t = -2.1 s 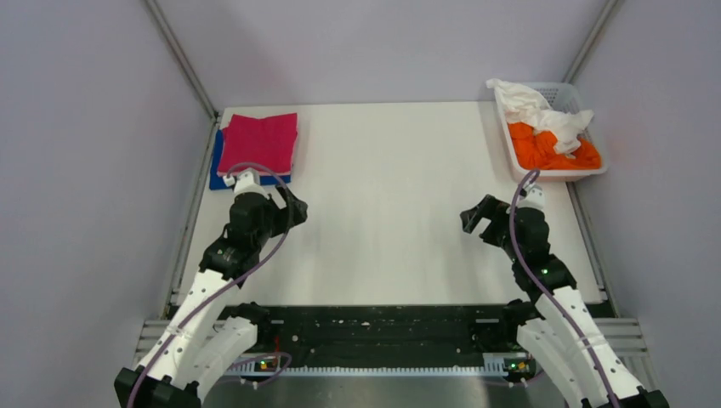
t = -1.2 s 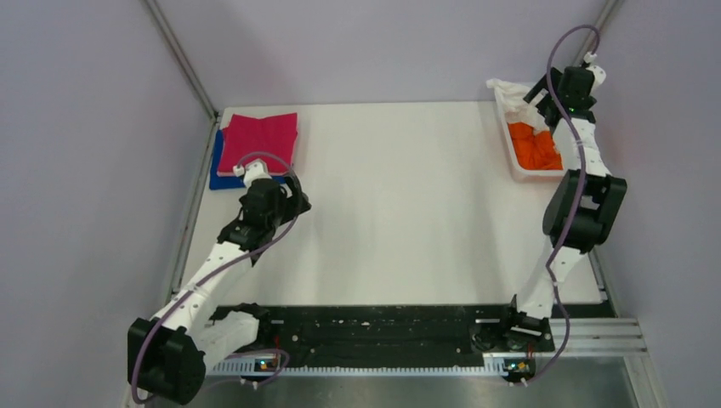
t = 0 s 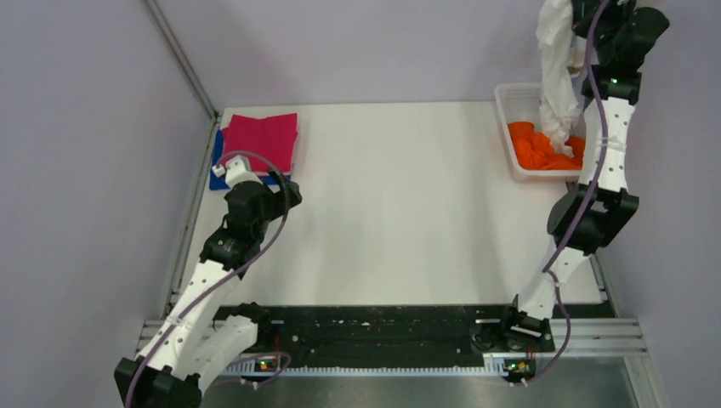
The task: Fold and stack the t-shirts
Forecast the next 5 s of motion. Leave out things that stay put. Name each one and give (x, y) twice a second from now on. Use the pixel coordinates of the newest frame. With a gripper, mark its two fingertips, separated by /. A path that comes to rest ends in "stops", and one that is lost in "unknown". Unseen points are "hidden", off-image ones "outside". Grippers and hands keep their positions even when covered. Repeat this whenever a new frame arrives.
white t-shirt with blue and brown print: (560, 65) (452, 83) (331, 140) (363, 216) (363, 216) (364, 217) (366, 219) (355, 205) (334, 187) (344, 212) (364, 238)
robot's left gripper: (268, 200)/(295, 184) (260, 213)/(287, 197) (259, 224)/(285, 206) (274, 238)/(301, 220) (267, 226)/(288, 208) (286, 209)/(286, 209) (286, 203)/(286, 203) (283, 189)/(283, 189) (220, 136)/(220, 136) (173, 167)/(173, 167) (276, 165)/(276, 165)
robot's right gripper: outside (426, 15)/(426, 15) (391, 99)/(391, 99) (465, 190)/(494, 201) (397, 184)/(421, 175) (390, 188)/(407, 179) (409, 191)/(427, 183) (417, 175)/(417, 175) (471, 105)/(472, 104) (553, 123)/(554, 122) (476, 168)/(476, 168)

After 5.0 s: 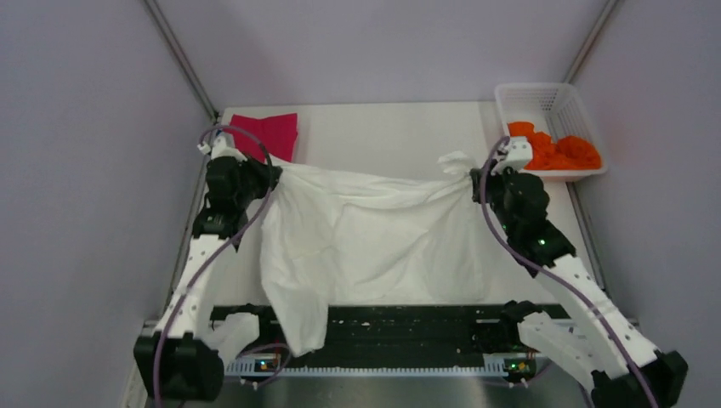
white t-shirt with blue and brown print: (365, 240) (374, 212) (373, 203) (373, 203) (373, 203) (374, 202) (378, 197) (375, 187) (351, 202) (345, 244) (371, 238)
robot's left gripper: (279, 168)/(279, 168) (290, 137)/(309, 121) (285, 177)/(313, 161) (265, 286)/(287, 266) (282, 284)/(282, 284) (283, 256)/(283, 256) (282, 244)/(282, 244) (256, 172)/(256, 172) (122, 109)/(122, 109) (108, 105)/(108, 105) (282, 84)/(282, 84)
robot's right gripper: (474, 169)/(474, 169) (455, 134)/(480, 138) (469, 151)/(498, 162) (472, 200)/(497, 217) (472, 216)/(495, 231) (463, 246)/(482, 255) (468, 247)/(468, 247) (484, 186)/(484, 186) (575, 136)/(576, 136) (607, 152)/(608, 152) (525, 166)/(525, 167)

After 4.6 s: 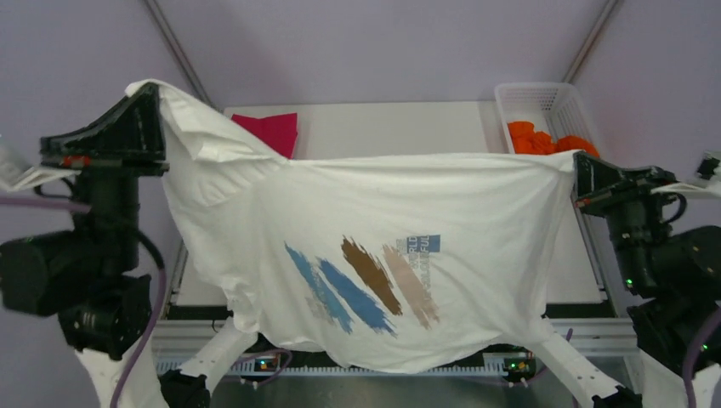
white t-shirt with blue and brown print: (358, 241) (376, 237) (390, 233) (390, 233) (390, 233) (390, 233) (390, 233) (390, 233) (392, 231) (395, 218) (398, 194)
robot's left gripper: (153, 77)/(153, 77) (301, 111)/(301, 111) (306, 120)/(333, 113) (311, 132)/(337, 119) (328, 146)/(346, 131) (348, 125)/(359, 109) (325, 119)/(345, 103) (299, 130)/(327, 118) (322, 188)/(350, 178) (319, 182)/(345, 171) (323, 154)/(346, 141)
robot's right gripper: (581, 149)/(581, 149) (514, 174)/(515, 174) (483, 142)/(512, 152) (463, 178)/(491, 188) (459, 186)/(487, 196) (461, 177)/(489, 188) (462, 161)/(490, 170) (461, 164)/(489, 153) (439, 201)/(468, 202) (444, 176)/(472, 182) (447, 149)/(474, 154)

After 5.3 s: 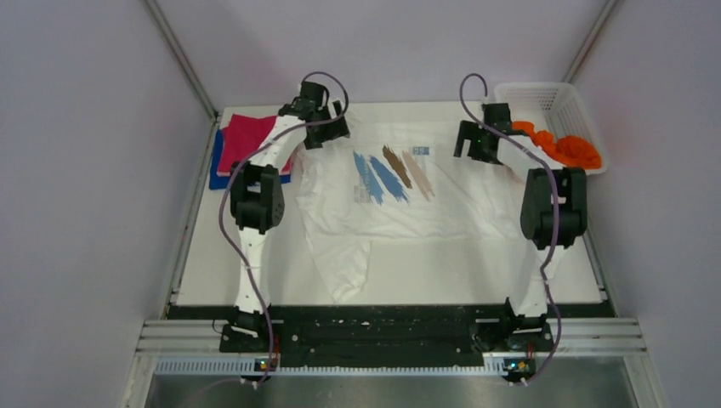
robot's left gripper: (324, 146)/(349, 137) (321, 228)/(350, 223) (329, 292)/(353, 293) (344, 286)/(344, 286) (309, 300)/(309, 300) (311, 298)/(311, 298) (317, 296)/(317, 296) (316, 296)/(316, 296) (313, 296)/(313, 296) (313, 295)/(313, 295) (313, 281)/(313, 281)
robot's right gripper: (456, 155)/(484, 160) (482, 190)/(512, 205) (489, 198)/(517, 217) (501, 210)/(526, 233) (496, 244)/(513, 261) (494, 252)/(503, 264) (483, 241)/(492, 252) (510, 254)/(518, 263) (514, 240)/(524, 252) (499, 253)/(509, 264) (500, 254)/(501, 254)

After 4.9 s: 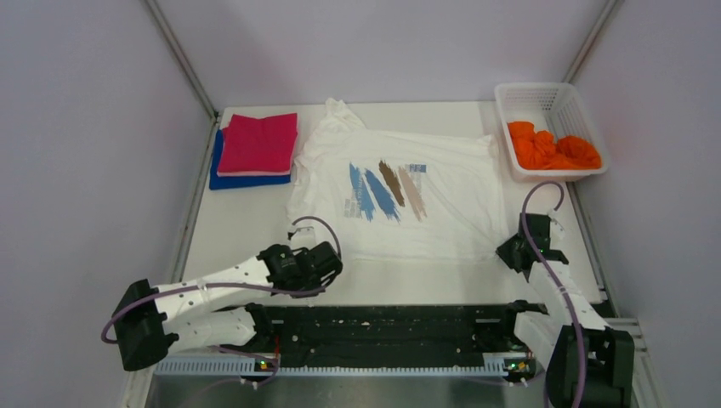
white t-shirt with blue and brown print: (391, 198) (392, 186) (393, 178) (394, 174) (394, 174) (394, 174) (394, 174) (394, 174) (394, 174) (392, 188) (384, 240)
robot's left gripper: (311, 289)/(311, 289) (316, 228)/(316, 228) (317, 168)/(317, 168) (329, 147)/(329, 147) (307, 118)/(334, 133) (308, 178)/(338, 176) (297, 200)/(326, 193) (293, 201)/(322, 193) (315, 186)/(341, 175) (316, 211)/(341, 199) (302, 270)/(327, 254)
robot's right gripper: (501, 253)/(502, 254) (499, 236)/(499, 236) (496, 201)/(496, 201) (494, 192)/(494, 193) (487, 181)/(504, 195) (452, 201)/(479, 216) (445, 178)/(471, 193) (445, 173)/(471, 186) (425, 180)/(453, 188) (424, 204)/(451, 212) (431, 252)/(457, 263)

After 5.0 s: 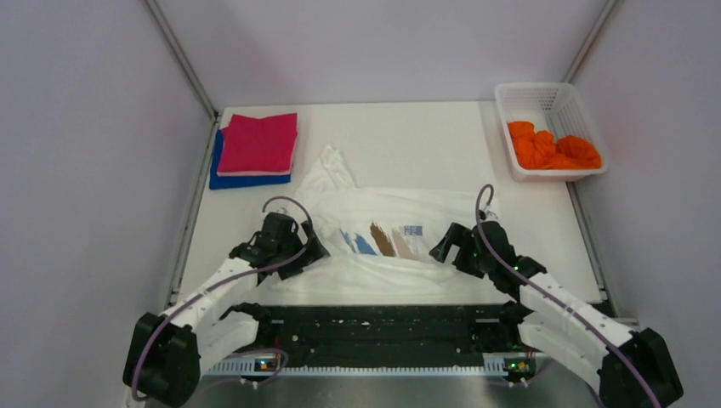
white t-shirt with blue and brown print: (384, 240) (384, 240) (384, 240) (384, 240) (384, 240) (384, 240) (386, 243) (392, 250) (392, 259) stops
robot's left gripper: (302, 269)/(328, 254) (290, 241)/(317, 225) (287, 182)/(315, 170) (307, 165)/(328, 158) (322, 161)/(329, 159) (324, 163)/(324, 163) (322, 169)/(322, 169) (311, 203)/(311, 203) (307, 251)/(307, 251) (299, 290)/(323, 284) (316, 254)/(346, 243)
robot's right gripper: (431, 252)/(457, 263) (439, 236)/(466, 247) (443, 197)/(473, 208) (457, 161)/(486, 170) (467, 173)/(493, 180) (480, 184)/(501, 191) (492, 193)/(493, 193) (498, 192)/(499, 193) (500, 205)/(501, 206) (492, 215)/(520, 229) (454, 212)/(484, 222)

